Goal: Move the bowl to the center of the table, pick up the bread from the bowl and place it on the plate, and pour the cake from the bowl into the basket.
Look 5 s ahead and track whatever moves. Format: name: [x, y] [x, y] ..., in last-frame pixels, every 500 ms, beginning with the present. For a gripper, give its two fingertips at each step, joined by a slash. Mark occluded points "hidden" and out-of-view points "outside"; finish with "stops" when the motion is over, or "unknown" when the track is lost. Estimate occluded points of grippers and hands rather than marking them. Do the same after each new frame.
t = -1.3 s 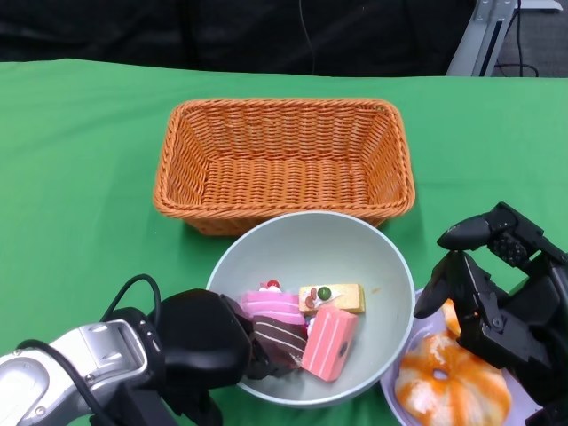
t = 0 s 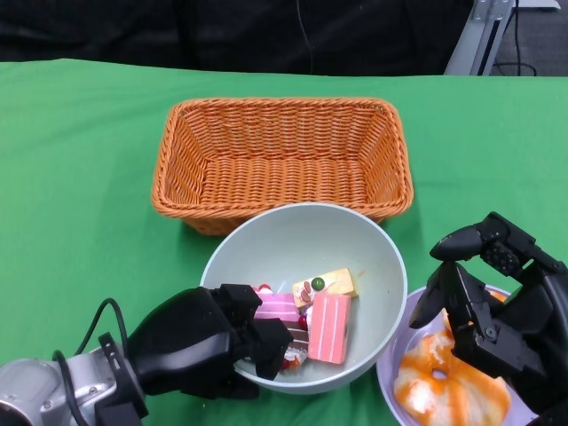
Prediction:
pale blue bowl: [304, 298] [308, 260] [332, 155] [371, 85] [397, 61] [400, 65] [390, 63] [376, 56] [363, 50] [378, 37] [400, 21]
salmon striped cake slice: [328, 328] [335, 282] [365, 157] hidden hidden [325, 160] [323, 160] [321, 160] stops
yellow cake slice: [325, 288] [325, 257] [348, 162] hidden hidden hidden hidden hidden [361, 150] stops
bright pink cake slice: [270, 307] [273, 279] [291, 189] hidden hidden hidden hidden hidden [342, 190] stops
chocolate cake slice: [281, 341] [287, 304] hidden hidden hidden hidden hidden hidden [328, 172] stops
left black gripper: [257, 391]/[265, 377] [263, 349]/[273, 311] [286, 255]/[272, 195] [343, 154]/[326, 81] [381, 92]/[357, 25] [379, 61]/[347, 26] [357, 41]/[325, 37] [335, 26]/[309, 46] [313, 12]/[292, 56] [331, 36]/[300, 32] [359, 70]/[315, 0]
right black gripper: [412, 327]/[430, 254] [411, 328]/[429, 256] [412, 337]/[423, 263] [397, 355]/[403, 282] [387, 367]/[389, 296] [384, 371]/[384, 303] [383, 372]/[382, 306] [383, 373]/[382, 308] [383, 374]/[382, 311] stops

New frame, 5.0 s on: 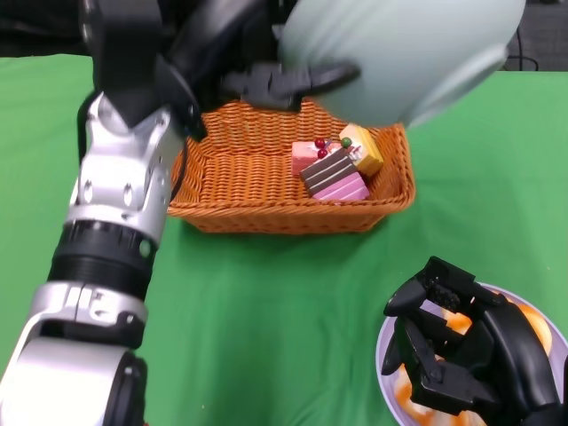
pale blue bowl: [400, 21] [348, 117] [296, 213] [244, 292] [218, 304] [245, 311] [241, 313] stops
left black gripper: [359, 70]/[315, 0] [294, 191]/[277, 142] [228, 311]/[240, 283] [183, 380]/[201, 358] [162, 394]/[183, 386] [191, 415]/[259, 349] [216, 352]/[259, 300] [242, 339]/[253, 359] [252, 346]/[248, 398] [251, 357]/[244, 407] [250, 364]/[241, 413]
right black gripper: [384, 375]/[384, 313] [388, 373]/[390, 312] [392, 372]/[397, 310] [391, 371]/[396, 310] [392, 373]/[397, 311] [391, 374]/[395, 311] [390, 376]/[393, 314] [380, 399]/[383, 338] [372, 414]/[373, 361] [368, 422]/[366, 379] [366, 424]/[361, 390]

